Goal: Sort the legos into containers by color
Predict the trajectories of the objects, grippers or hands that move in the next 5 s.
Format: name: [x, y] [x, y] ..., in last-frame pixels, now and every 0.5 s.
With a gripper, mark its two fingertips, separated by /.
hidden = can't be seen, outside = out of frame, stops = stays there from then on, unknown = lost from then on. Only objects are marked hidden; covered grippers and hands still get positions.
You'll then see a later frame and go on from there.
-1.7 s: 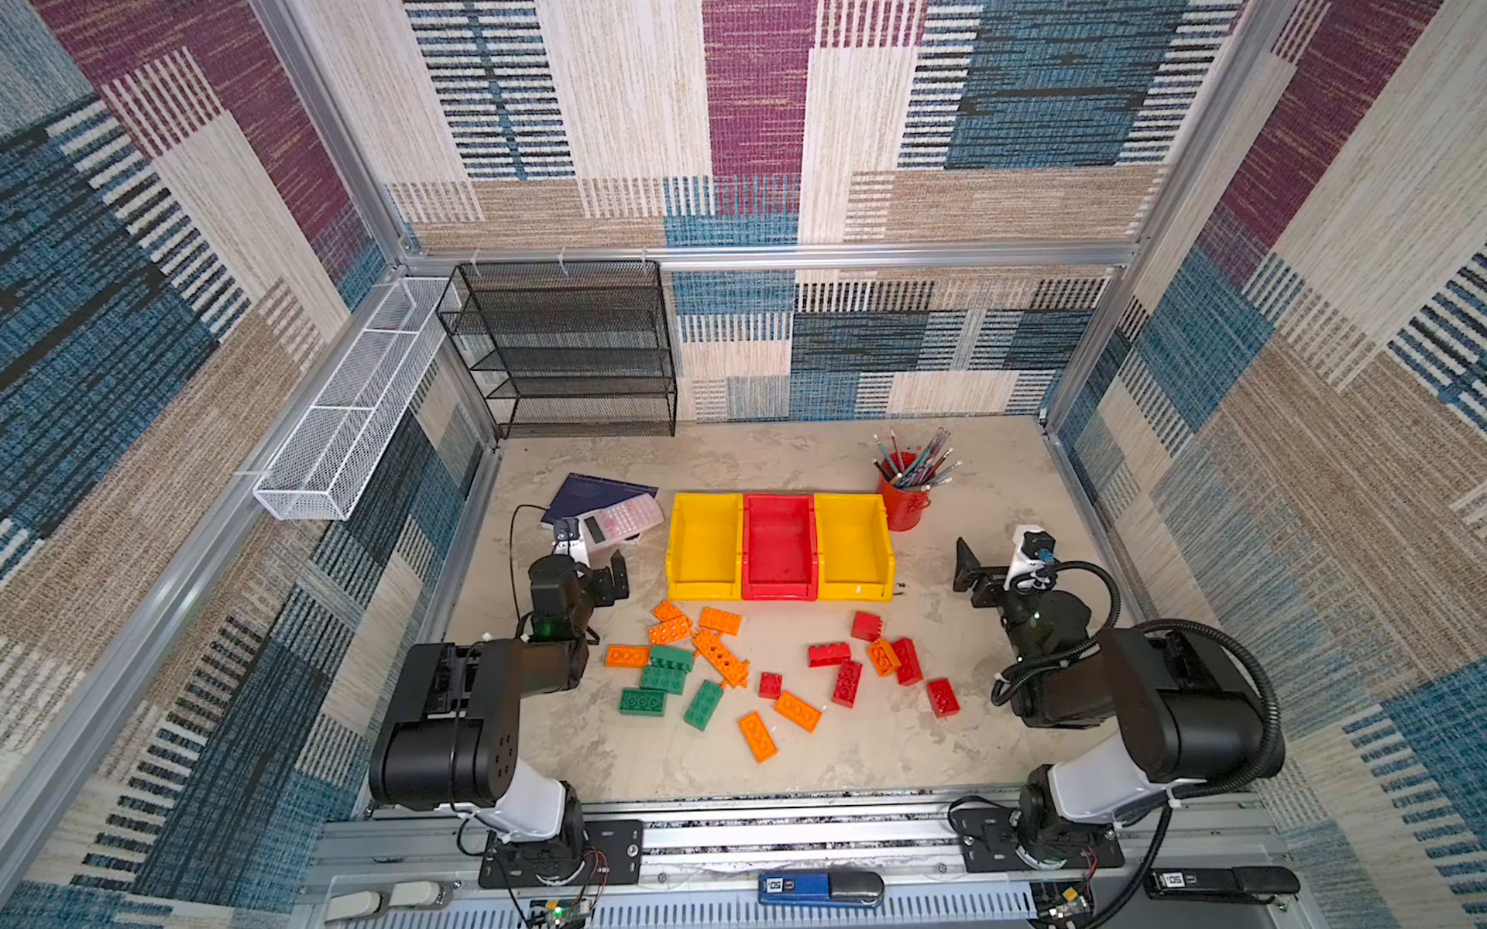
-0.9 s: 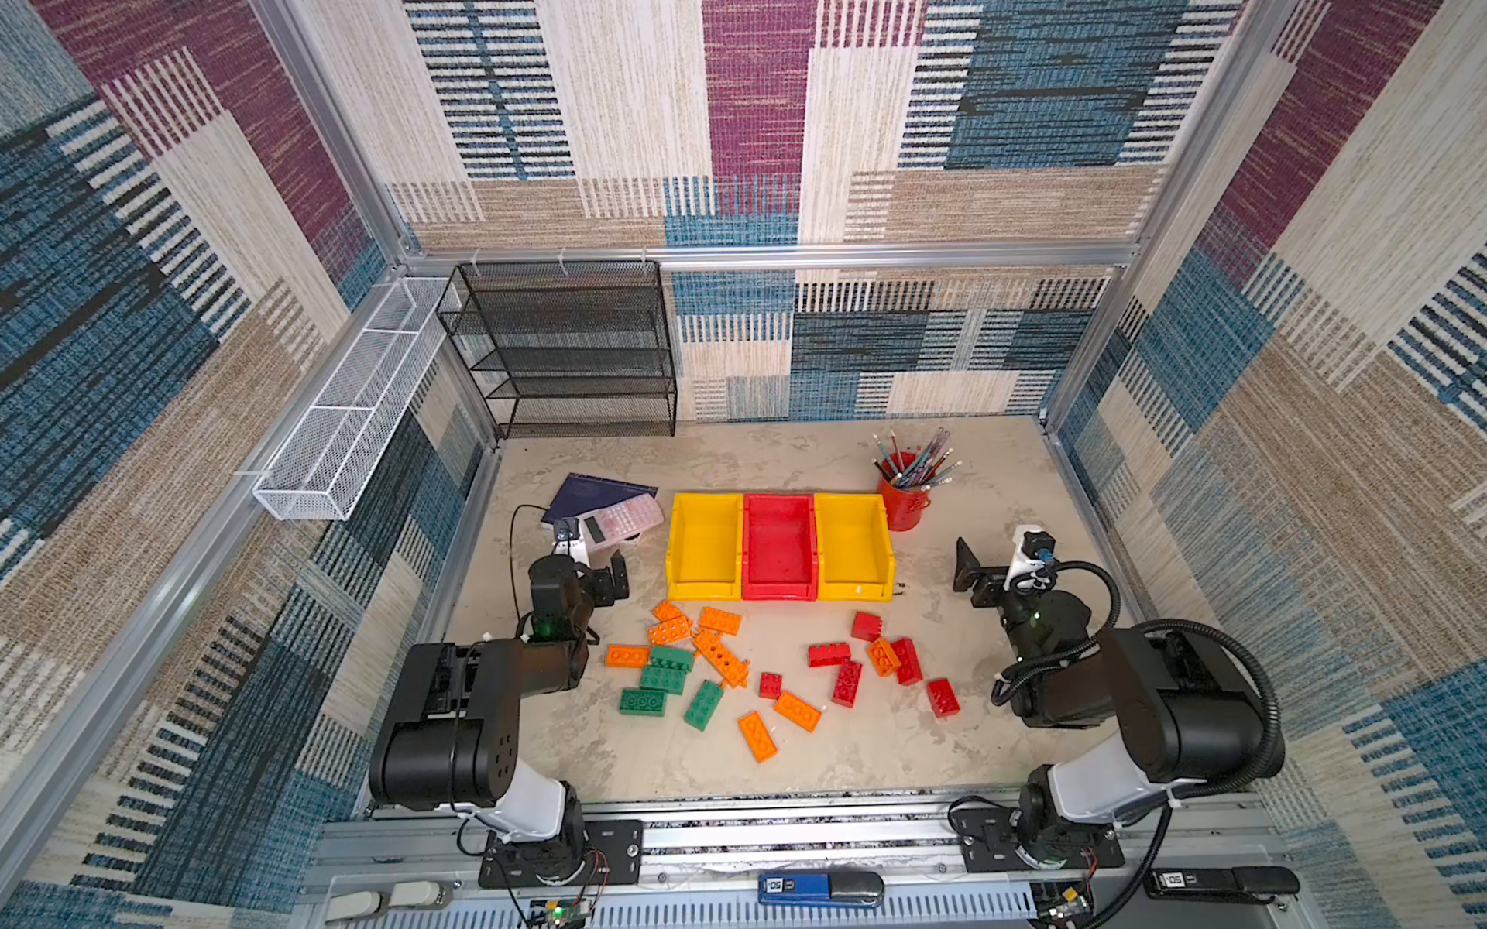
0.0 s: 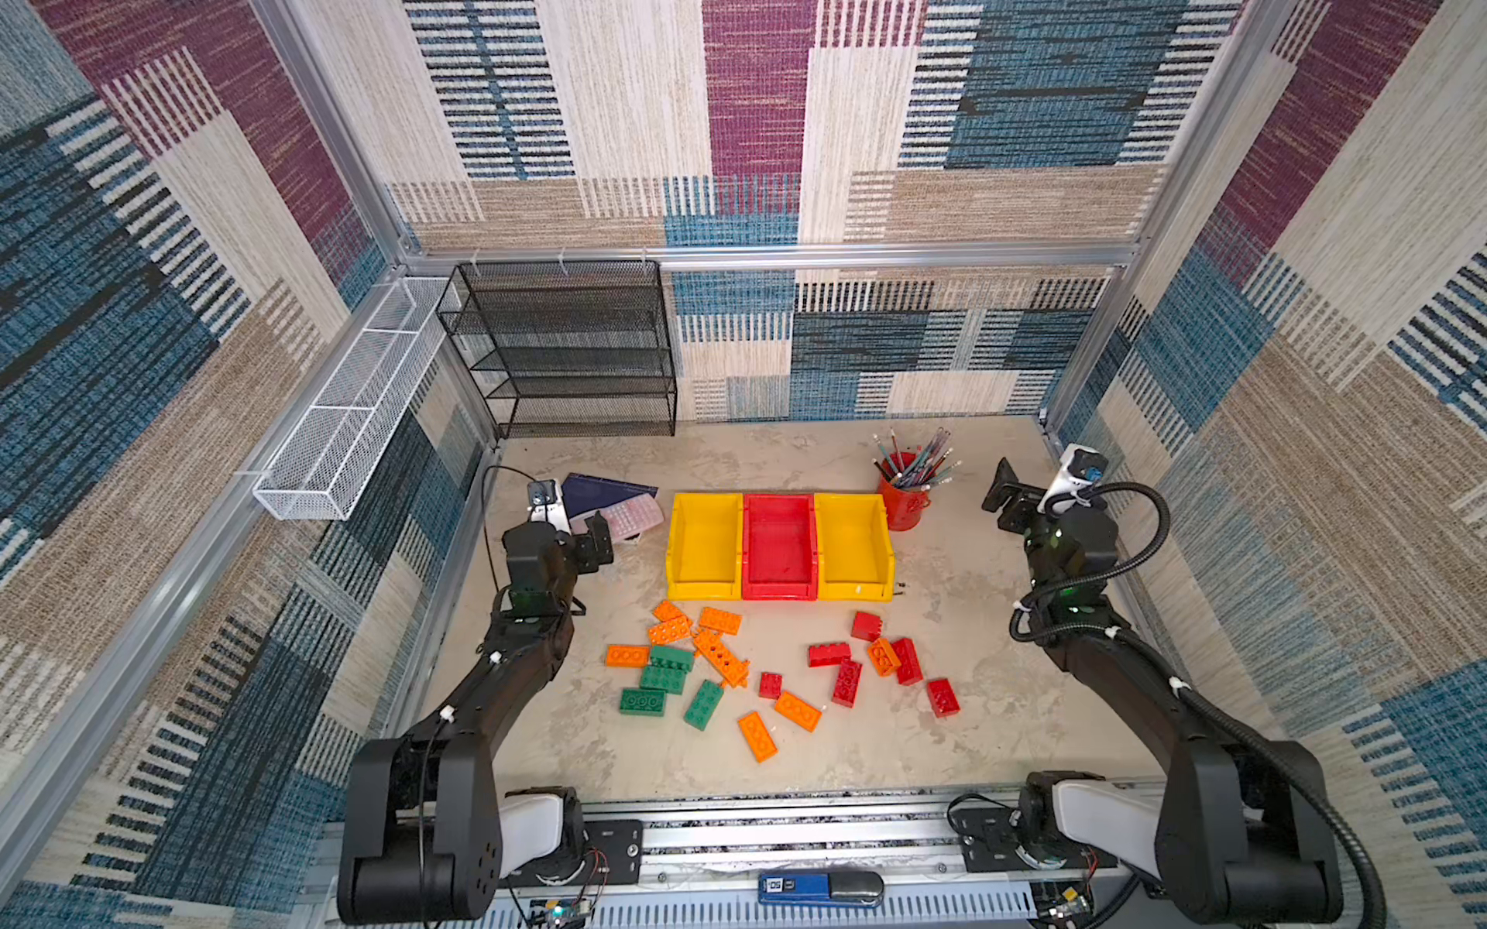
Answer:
long red lego brick: [906, 660] [906, 660] [906, 660] [906, 660] [906, 660] [906, 660] [905, 661] [904, 662] [904, 661] [904, 641] [884, 579]
left gripper: [579, 523]/[602, 516] [628, 540]/[652, 533] [686, 576]/[713, 570] [727, 593]/[755, 589] [759, 603]/[787, 598] [759, 603]/[787, 598] [752, 605]/[780, 601] [745, 606]/[773, 602] [741, 603]/[769, 599] [744, 590]/[772, 586] [744, 583]/[772, 578]
right gripper: [1001, 460]/[1025, 478] [977, 509]/[1002, 517] [955, 556]/[980, 553] [926, 595]/[950, 586] [900, 628]/[924, 616] [894, 640]/[921, 629] [892, 648]/[920, 640] [892, 653]/[919, 649] [894, 652]/[918, 651] [896, 631]/[919, 632] [876, 569]/[899, 571]

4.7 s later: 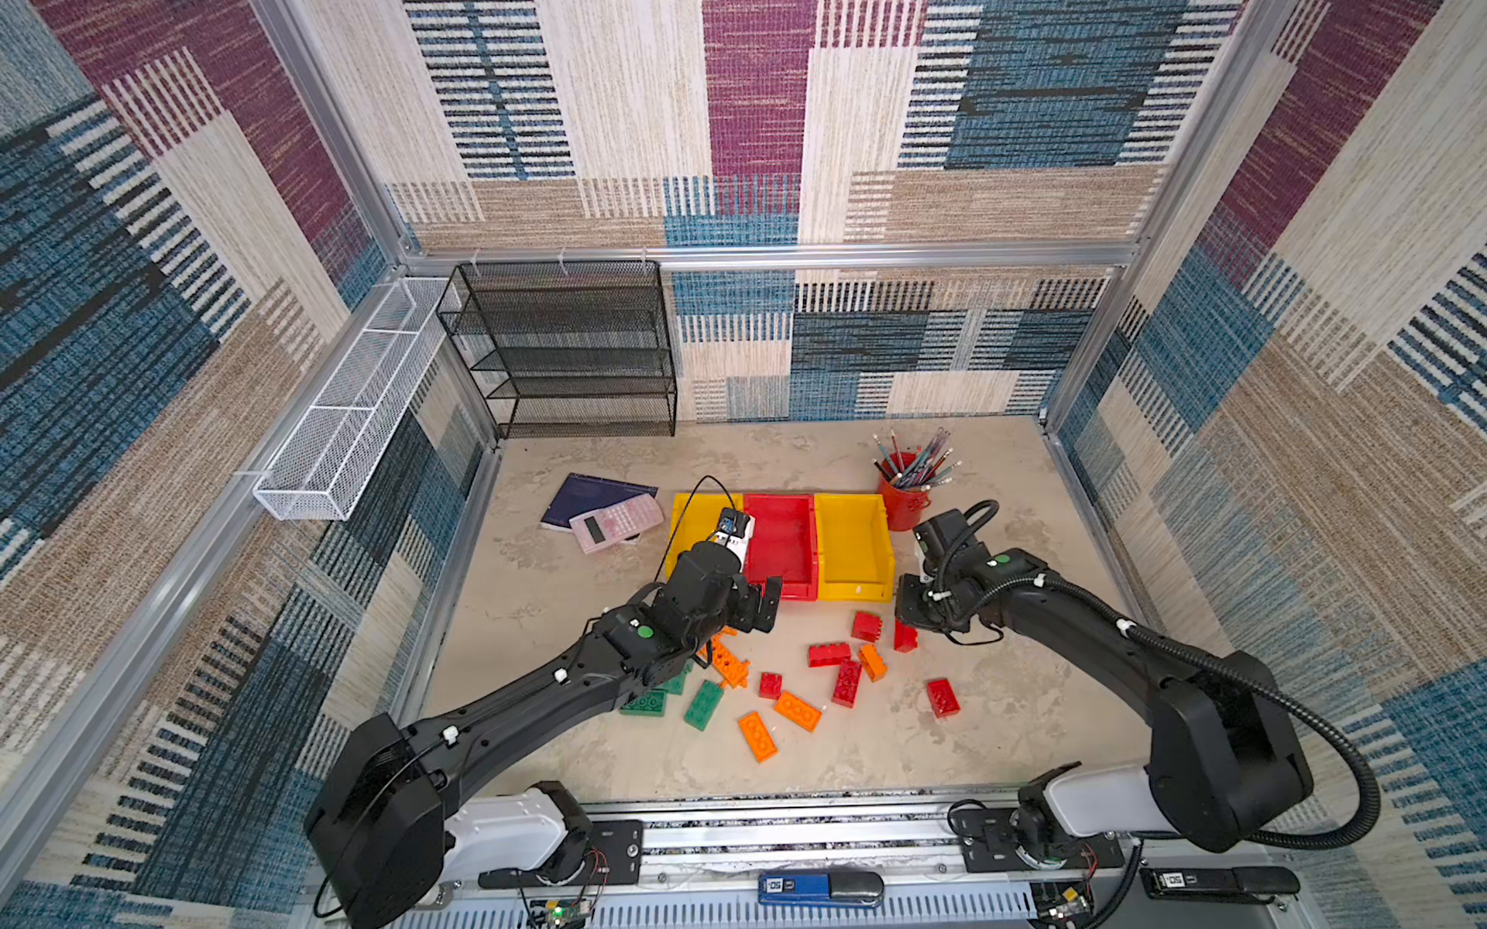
long red lego brick: [904, 629] [871, 546] [848, 548] stops
long red lego brick: [941, 697] [941, 697] [941, 697] [941, 697] [941, 697] [941, 697] [936, 697] [934, 697] [917, 638] [883, 575] [858, 558]
left gripper: [748, 583]/[776, 578] [741, 583]/[769, 578] [725, 581]/[753, 576] [730, 581]/[757, 576] [762, 613]/[790, 608] [783, 618]/[811, 615] [781, 618]/[808, 613] [771, 622]/[799, 620] [760, 619]/[788, 615] [743, 615]/[771, 610] [726, 617]/[753, 612]
right gripper: [897, 618]/[920, 620] [862, 536]/[885, 539] [841, 520]/[874, 523] [869, 536]/[901, 539] [925, 653]/[955, 655] [922, 680]/[955, 683] [918, 687]/[950, 690] [920, 692]/[948, 694] [904, 635]/[931, 639] [873, 573]/[899, 577] [852, 560]/[881, 564]

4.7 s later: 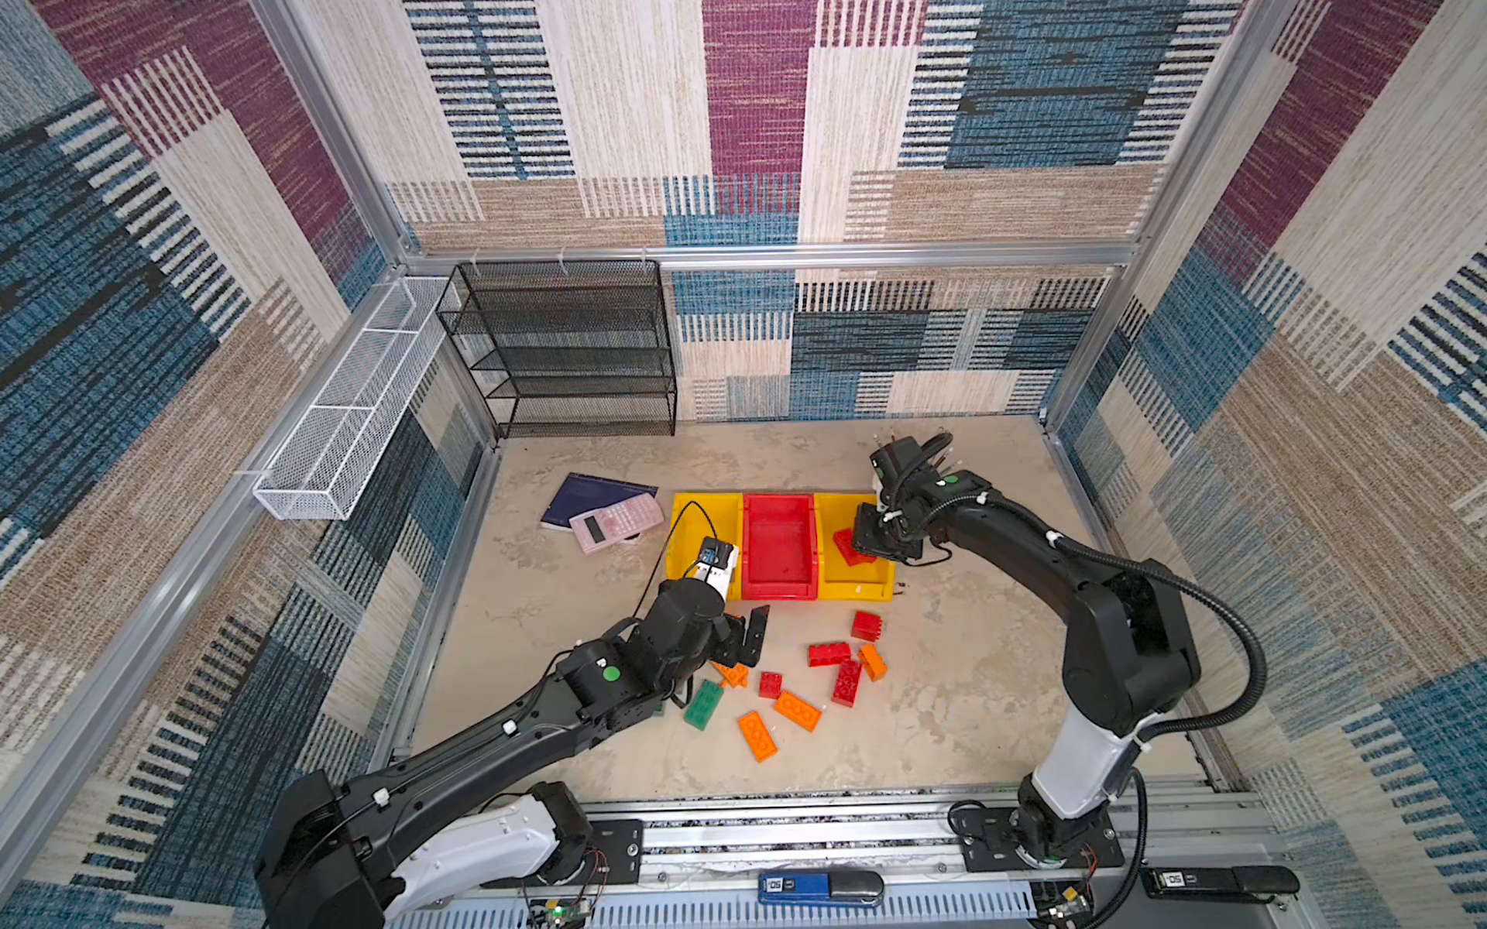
long red lego brick: [864, 548] [854, 564] [848, 574] [848, 574] [848, 574] [848, 574] [848, 574] [848, 574] [848, 574] hidden hidden
small red lego brick: [867, 625] [867, 625] [867, 625] [866, 626] [863, 627] [863, 622] hidden hidden [857, 560] hidden [861, 557]
left gripper: [734, 613]/[762, 608] [720, 620]/[748, 614] [712, 626]/[740, 619] [712, 629]/[740, 622] [711, 633]/[739, 626] [714, 631]/[742, 624] [721, 620]/[750, 613] [711, 615]/[741, 607] [689, 627]/[719, 617] [669, 645]/[699, 635] [657, 652]/[686, 645]
right gripper: [855, 546]/[881, 550] [851, 569]/[881, 574] [849, 598]/[882, 602] [849, 622]/[881, 627] [846, 625]/[876, 629] [847, 618]/[875, 622] [834, 578]/[862, 582] [828, 552]/[860, 555] [820, 576]/[854, 580] [803, 635]/[836, 637] [813, 667]/[848, 669]

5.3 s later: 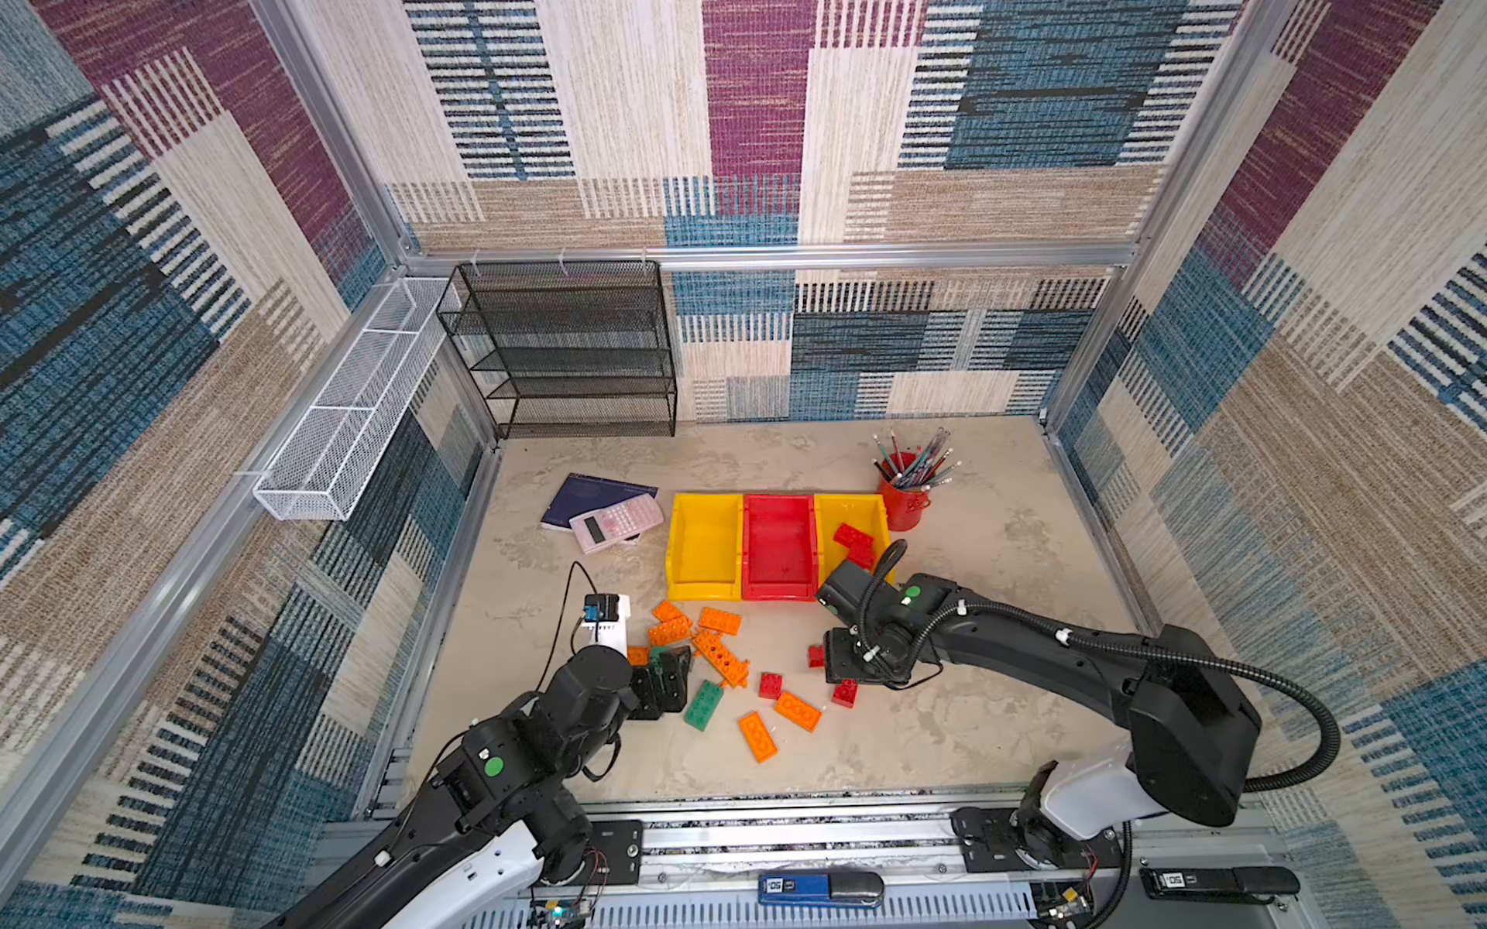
long red lego brick: [846, 683] [846, 684] [846, 684] [846, 685] [848, 683] hidden [844, 543] [836, 550] [834, 550] hidden hidden
left gripper: [655, 655]/[683, 648] [658, 656]/[686, 649] [660, 657]/[688, 650] [665, 657]/[692, 649] [682, 645]/[710, 636] [699, 623]/[730, 616] [688, 616]/[721, 607] [680, 612]/[713, 602] [677, 622]/[708, 610] [672, 632]/[702, 620] [671, 634]/[701, 622]
right gripper: [827, 678]/[862, 680] [827, 680]/[861, 682] [827, 681]/[860, 684] [828, 683]/[860, 685] [828, 662]/[856, 665] [823, 605]/[851, 610] [831, 545]/[861, 550] [821, 545]/[856, 550] [824, 566]/[859, 568] [801, 622]/[836, 622] [794, 635]/[832, 633]

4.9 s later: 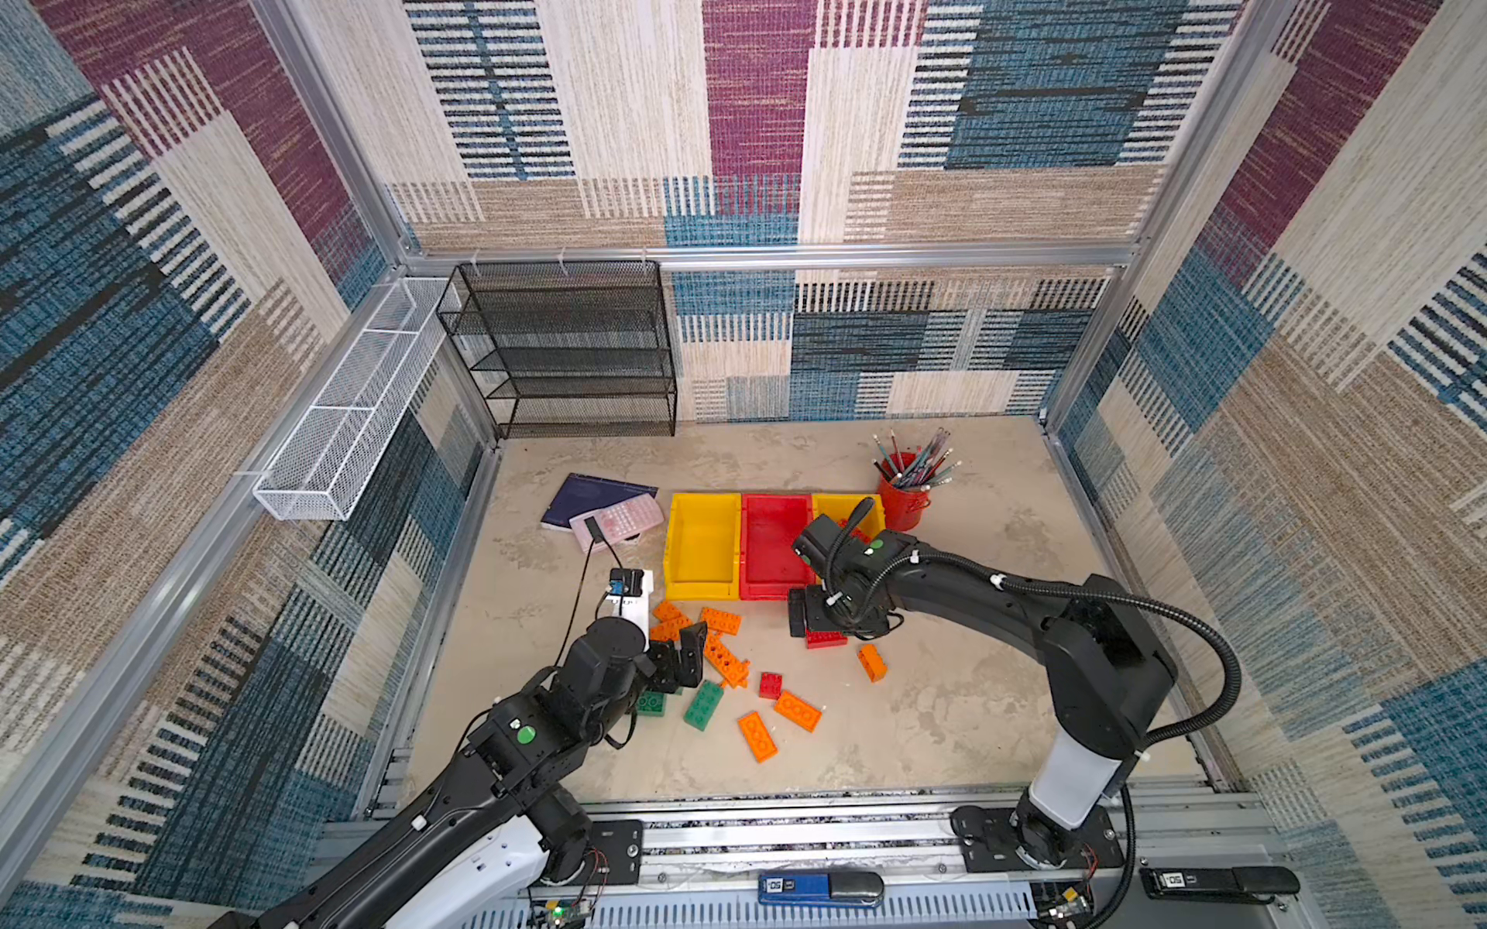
long red lego brick: [825, 634] [825, 634] [825, 632] hidden [850, 536] [848, 548] stops
left gripper: [672, 634]/[702, 622] [667, 634]/[697, 622] [667, 634]/[697, 622] [668, 629]/[699, 617] [668, 626]/[698, 613] [665, 623]/[696, 609] [661, 628]/[691, 614] [639, 648]/[670, 636] [617, 670]/[647, 656] [613, 674]/[643, 662] [610, 677]/[640, 666]
right gripper: [795, 634]/[832, 632] [792, 641]/[834, 636] [804, 641]/[834, 636] [816, 578]/[846, 577] [827, 546]/[857, 546] [830, 543]/[865, 543] [835, 550]/[870, 552] [794, 622]/[826, 619] [759, 682]/[789, 677] [756, 691]/[786, 685] [751, 692]/[783, 683]

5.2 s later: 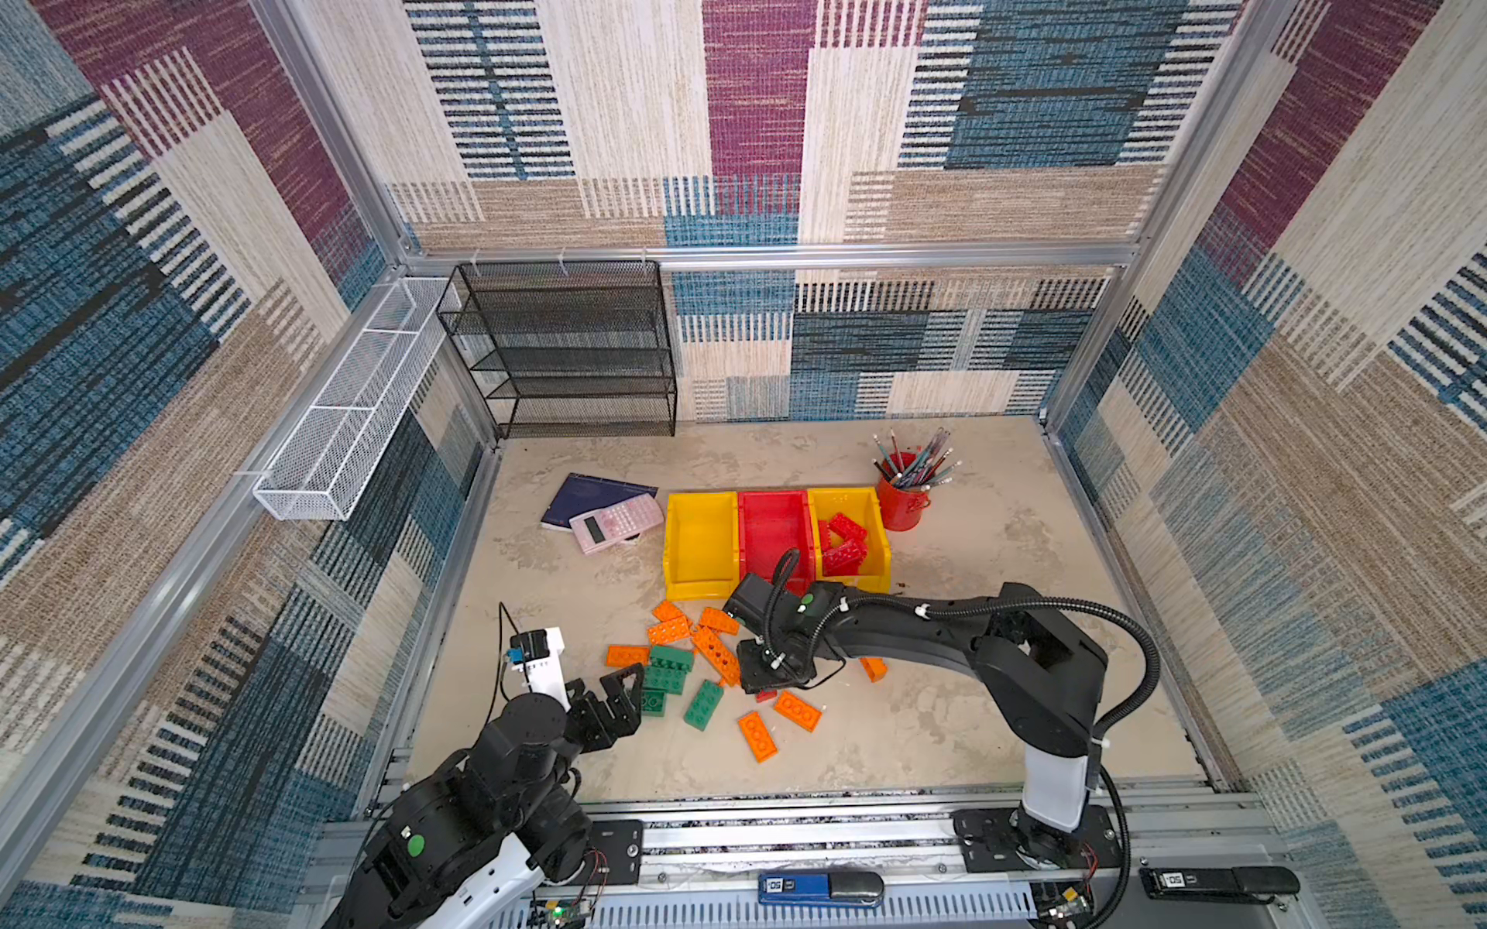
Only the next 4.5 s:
small red lego brick: [764, 687] [760, 690] [767, 692] [782, 695] [789, 697] hidden hidden hidden hidden [832, 539]
left gripper: [609, 678]/[639, 667] [613, 680]/[644, 669] [616, 677]/[647, 667] [618, 674]/[648, 663] [619, 674]/[650, 662] [624, 672]/[655, 662] [631, 665]/[661, 654] [655, 643]/[684, 633] [692, 611]/[720, 606] [697, 619]/[725, 614]
right gripper: [748, 690]/[781, 680] [748, 690]/[781, 680] [754, 692]/[784, 682] [765, 697]/[795, 686] [769, 698]/[801, 686] [774, 705]/[803, 693] [776, 702]/[801, 691] [790, 643]/[816, 637] [820, 548]/[848, 546] [810, 532]/[845, 528]

